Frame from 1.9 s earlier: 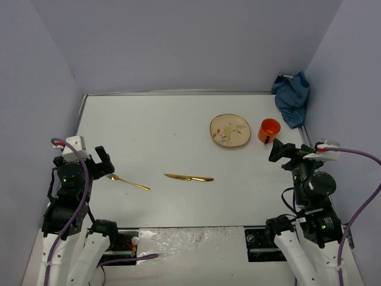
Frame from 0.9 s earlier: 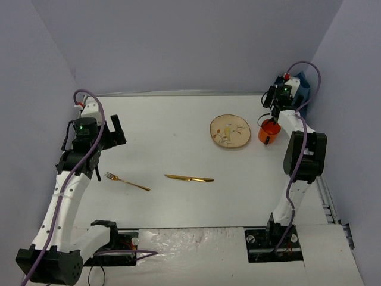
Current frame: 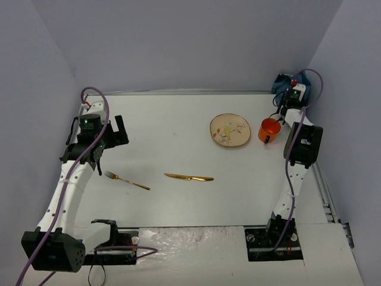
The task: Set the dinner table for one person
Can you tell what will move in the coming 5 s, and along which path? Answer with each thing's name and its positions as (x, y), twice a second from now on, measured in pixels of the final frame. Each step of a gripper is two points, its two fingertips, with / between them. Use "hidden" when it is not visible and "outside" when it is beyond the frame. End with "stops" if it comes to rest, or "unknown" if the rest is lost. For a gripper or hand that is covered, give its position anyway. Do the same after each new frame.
blue patterned cloth placemat: (292, 98) (291, 97) (229, 80) (171, 105) (143, 139) (145, 142) (145, 142) (145, 142) (145, 142) (143, 142) (139, 142)
robot's left gripper: (105, 140)/(126, 135) (105, 140)/(126, 135) (105, 139)/(126, 135) (99, 138)/(121, 133) (94, 143)/(116, 135) (104, 154)/(123, 145) (100, 162)/(117, 151) (104, 164)/(116, 156) (112, 159)/(112, 159) (105, 134)/(105, 134) (104, 116)/(104, 116)
robot's right gripper: (283, 111)/(292, 113) (283, 110)/(283, 110) (242, 55)/(242, 55) (162, 78)/(162, 78) (162, 166)/(162, 166) (167, 164)/(178, 154) (172, 160)/(184, 148) (173, 162)/(185, 150) (174, 161)/(186, 150) (173, 163)/(186, 152) (161, 173)/(173, 161)

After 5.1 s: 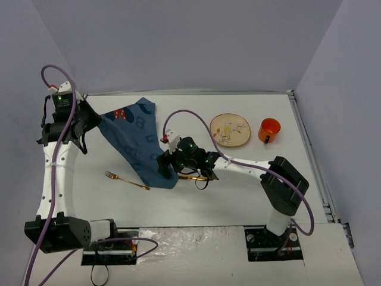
blue patterned cloth placemat: (139, 142) (135, 142) (132, 131) (152, 95) (166, 109) (146, 153) (143, 161) (143, 161) (143, 161) (142, 159) (136, 169)
robot's left gripper: (101, 118)/(101, 118) (100, 119)/(100, 119) (96, 104)/(96, 104) (103, 42)/(103, 42) (102, 74)/(102, 74) (94, 113)/(94, 113) (93, 134)/(93, 134) (93, 133)/(93, 133) (91, 134)/(91, 134) stops
robot's right gripper: (159, 172)/(171, 160) (150, 184)/(161, 171) (161, 161)/(161, 161) (197, 62)/(197, 62) (176, 113)/(176, 113) (139, 190)/(144, 182) (176, 122)/(187, 115) (179, 136)/(188, 130) (176, 137)/(177, 135) (170, 131)/(170, 131) (149, 183)/(152, 176)

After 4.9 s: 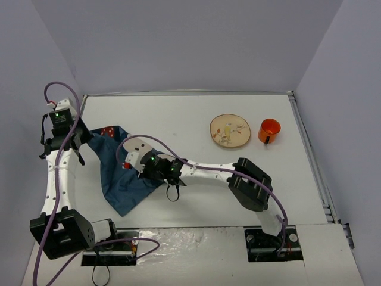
blue patterned cloth placemat: (136, 169) (136, 169) (137, 169) (137, 169) (137, 169) (137, 169) (134, 155) (130, 113) (136, 111) (135, 117) (134, 121)
robot's left gripper: (89, 134)/(89, 134) (89, 134)/(89, 134) (89, 134)/(89, 134) (89, 134)/(89, 134) (89, 134)/(89, 134) (89, 134)/(89, 134) (85, 127)/(85, 127) (55, 86)/(55, 86) (47, 80)/(47, 80) (42, 88)/(42, 88) (40, 96)/(40, 96)
robot's right gripper: (150, 173)/(151, 170) (158, 153)/(164, 146) (158, 163)/(163, 157) (155, 163)/(160, 158) (155, 166)/(159, 161) (155, 168)/(157, 165) (159, 146)/(159, 146) (189, 86)/(189, 86) (210, 78)/(210, 78) (215, 82)/(215, 82) (210, 85)/(210, 85)

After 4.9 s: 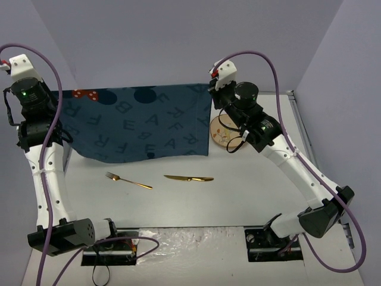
blue patterned cloth placemat: (135, 122) (133, 120) (132, 123) (133, 131) (138, 135) stops
robot's left gripper: (40, 94)/(40, 94) (39, 95)/(39, 95) (37, 95)/(37, 95) (54, 92)/(54, 92) (78, 104)/(78, 104) (86, 90)/(86, 90) (77, 94)/(93, 87) (60, 124)/(77, 110) (75, 158)/(88, 143) (85, 165)/(94, 154) (91, 155)/(91, 155)
robot's right gripper: (211, 85)/(211, 85) (211, 86)/(211, 86) (211, 85)/(211, 85) (198, 91)/(198, 91) (194, 101)/(194, 101) (198, 93)/(198, 93) (196, 97)/(210, 91) (179, 127)/(194, 120) (193, 157)/(207, 154) stops

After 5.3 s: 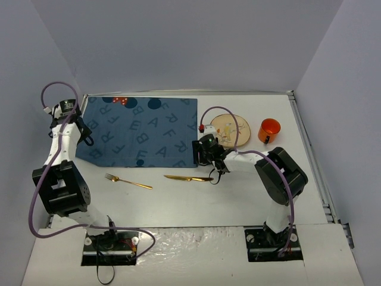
robot's left gripper: (78, 143)/(84, 138) (86, 162)/(96, 152) (87, 160)/(93, 154) (89, 155)/(89, 155) (79, 161)/(88, 155) (88, 145)/(99, 138) (79, 147)/(98, 135) (77, 149)/(97, 137) (77, 149)/(96, 137) (76, 149)/(96, 137) (82, 147)/(101, 136)
robot's right gripper: (196, 157)/(206, 156) (193, 158)/(204, 156) (193, 158)/(203, 156) (193, 158)/(203, 155) (193, 158)/(203, 155) (191, 158)/(202, 154) (185, 142)/(195, 136) (177, 149)/(187, 141) (180, 148)/(188, 139) (180, 143)/(191, 133) (212, 119)/(232, 119)

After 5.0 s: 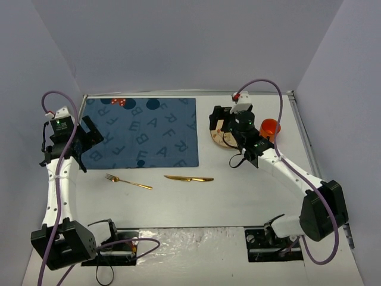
beige plate with bird pattern: (230, 130) (230, 130) (230, 130) (230, 130) (230, 130) (229, 130) (224, 130) (181, 125) (149, 124) (142, 126) (140, 125)
robot's left gripper: (81, 148)/(100, 137) (96, 146)/(117, 140) (94, 148)/(116, 142) (94, 148)/(116, 142) (93, 148)/(115, 142) (93, 148)/(115, 142) (93, 148)/(115, 142) (92, 148)/(114, 142) (91, 148)/(113, 142) stops
robot's right gripper: (210, 117)/(230, 115) (235, 133)/(251, 142) (235, 141)/(243, 154) (236, 137)/(239, 149) (234, 137)/(236, 145) (236, 145)/(236, 145) (233, 140)/(233, 140) (190, 120)/(190, 120) (165, 127)/(165, 127) (156, 131)/(156, 131) (154, 129)/(154, 129)

